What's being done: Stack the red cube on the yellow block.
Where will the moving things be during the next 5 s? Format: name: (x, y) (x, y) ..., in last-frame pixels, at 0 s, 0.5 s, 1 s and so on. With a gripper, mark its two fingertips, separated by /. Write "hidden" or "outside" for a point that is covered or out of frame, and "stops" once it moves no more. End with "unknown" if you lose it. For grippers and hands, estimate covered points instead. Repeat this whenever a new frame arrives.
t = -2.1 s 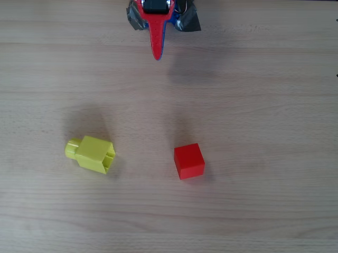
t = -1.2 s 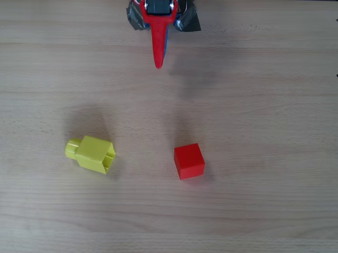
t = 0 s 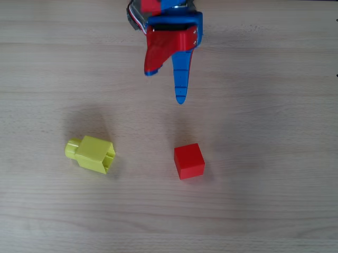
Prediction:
red cube: (189, 161) (189, 161) (189, 161) (189, 161) (189, 161) (189, 161) (189, 161) (189, 161) (186, 152) (184, 141) (186, 139)
gripper: (181, 83)/(153, 120) (186, 75)/(174, 133) (181, 67)/(166, 136) (189, 98)/(192, 171) (189, 117)/(199, 191) (189, 129)/(209, 204) (188, 125)/(207, 200) (188, 143)/(199, 186) (189, 147)/(193, 171) (189, 141)/(191, 156) (192, 142)/(192, 156)

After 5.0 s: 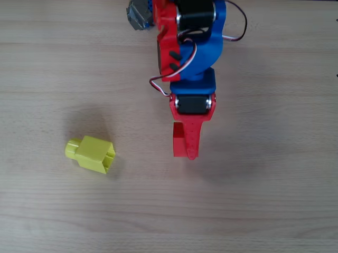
red cube: (186, 139) (151, 132) (117, 127) (102, 126) (98, 130) (93, 134) (91, 136) stops
gripper: (192, 142)/(192, 156) (162, 137)/(154, 149) (138, 137)/(124, 147) (106, 126)/(88, 135) (108, 134)/(91, 145) (107, 133)/(90, 146) (108, 134)/(89, 149) (126, 146)/(109, 163) (164, 121)/(164, 121) (168, 74)/(168, 74) (169, 55)/(169, 55)

